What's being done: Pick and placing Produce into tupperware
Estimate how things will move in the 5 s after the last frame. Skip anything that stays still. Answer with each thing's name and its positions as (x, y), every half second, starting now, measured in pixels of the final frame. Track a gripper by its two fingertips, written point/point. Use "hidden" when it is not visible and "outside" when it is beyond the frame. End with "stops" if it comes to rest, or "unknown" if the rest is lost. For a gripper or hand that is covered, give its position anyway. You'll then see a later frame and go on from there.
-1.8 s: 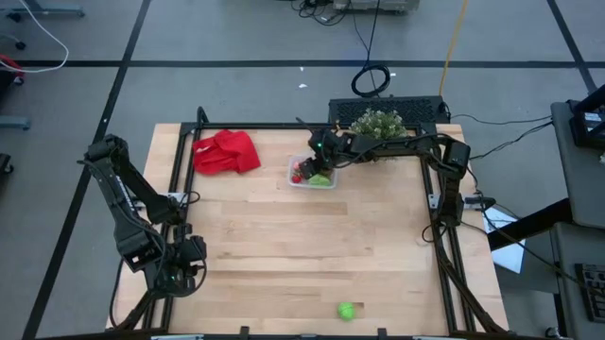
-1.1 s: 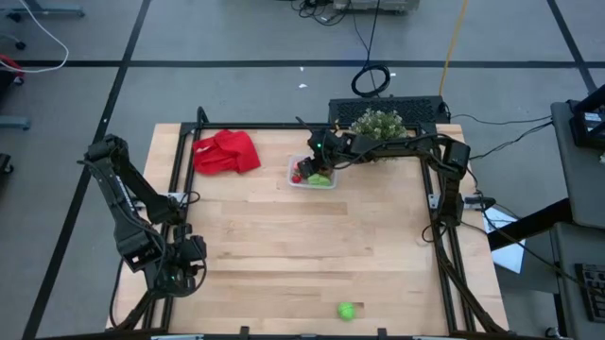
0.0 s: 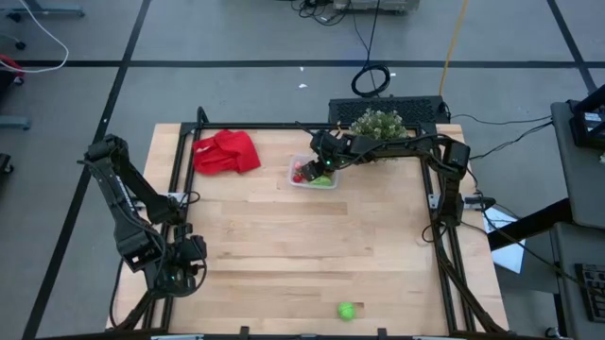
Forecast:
robot's left gripper: (204, 257)/(205, 268) (204, 257)/(205, 268) (204, 257)/(205, 268) (204, 257)/(205, 268) (219, 259)/(220, 270) (261, 281)/(261, 292) (297, 303)/(296, 315) (331, 309)/(331, 321) (341, 306)/(340, 318) stops
robot's right gripper: (308, 171)/(315, 167) (304, 169)/(311, 165) (303, 169)/(310, 164) (298, 225)/(303, 219) (322, 291)/(326, 282) (351, 290)/(353, 277) (362, 276)/(361, 262) (370, 247)/(369, 232) (369, 233)/(369, 218) (366, 227)/(367, 212) (365, 225)/(366, 211)

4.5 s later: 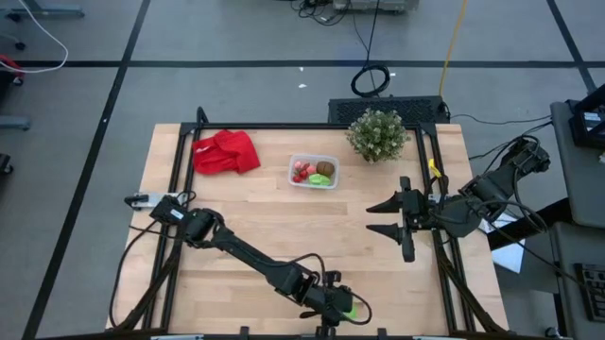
robot's left gripper: (346, 311)/(345, 322) (343, 310)/(342, 322) (304, 278)/(306, 290) (280, 267)/(284, 279) (274, 267)/(278, 279) (269, 266)/(273, 278) (268, 267)/(272, 278) (266, 270)/(270, 282) (266, 271)/(270, 282) stops
robot's right gripper: (366, 227)/(367, 212) (365, 225)/(366, 211) (364, 227)/(365, 213) (370, 261)/(366, 247) (365, 293)/(361, 282) (361, 310)/(358, 299) (363, 311)/(363, 300) (358, 309)/(359, 298) (355, 321)/(356, 310) (354, 325)/(354, 315) (358, 327)/(358, 316)

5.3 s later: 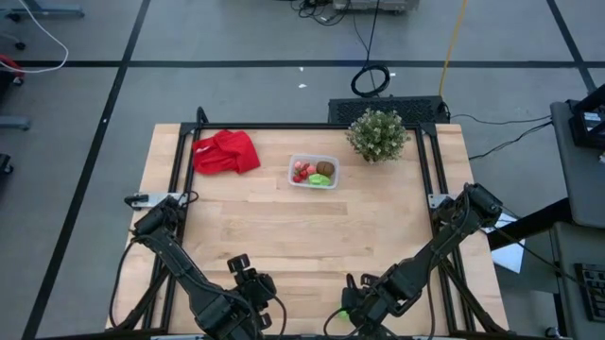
robot's left gripper: (263, 275)/(267, 287) (263, 275)/(267, 287) (258, 282)/(262, 294) stops
robot's right gripper: (359, 330)/(360, 315) (356, 331)/(357, 316) (347, 325)/(349, 310) (347, 316)/(351, 302) (347, 316)/(351, 302) (345, 316)/(348, 302) (345, 317)/(348, 303) (346, 309)/(350, 295) (352, 298)/(357, 285) (357, 290)/(361, 277) (361, 284)/(364, 271)

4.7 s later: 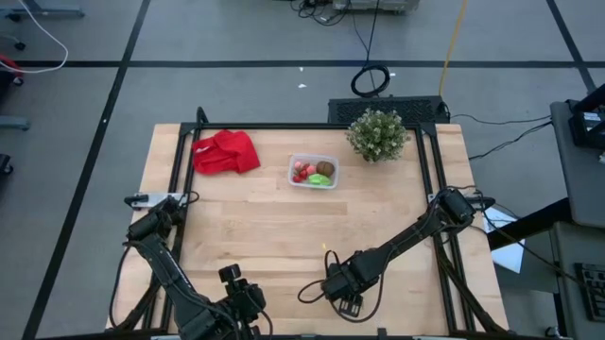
robot's right gripper: (361, 286)/(364, 273) (360, 282)/(363, 269) (359, 277)/(362, 265) (364, 272)/(368, 257) (363, 272)/(367, 256) (359, 270)/(363, 255) (353, 267)/(357, 251) (350, 262)/(355, 246) (349, 256)/(354, 241) (352, 256)/(356, 241) (366, 266)/(372, 251)

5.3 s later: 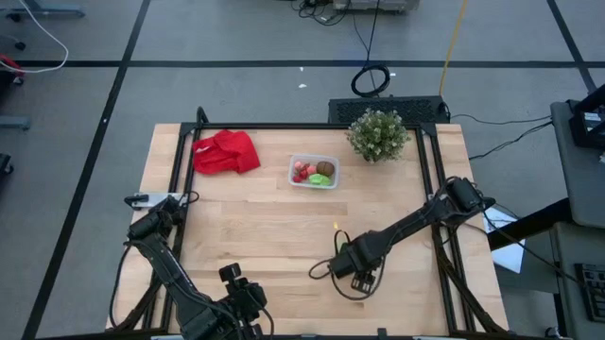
robot's right gripper: (369, 273)/(374, 258) (366, 290)/(369, 273) (365, 292)/(367, 275) (360, 287)/(360, 269) (352, 293)/(348, 274) (350, 296)/(344, 277) (345, 291)/(342, 272) stops

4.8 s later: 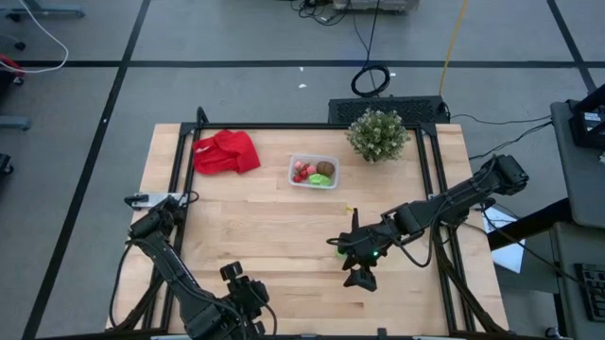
robot's right gripper: (344, 286)/(343, 271) (343, 286)/(342, 272) (345, 291)/(341, 276) (348, 273)/(347, 258) (341, 278)/(336, 263) (340, 278)/(336, 263) (345, 278)/(341, 263) (341, 282)/(334, 268) (345, 259)/(341, 242) (351, 242)/(350, 224) (342, 244)/(343, 227)

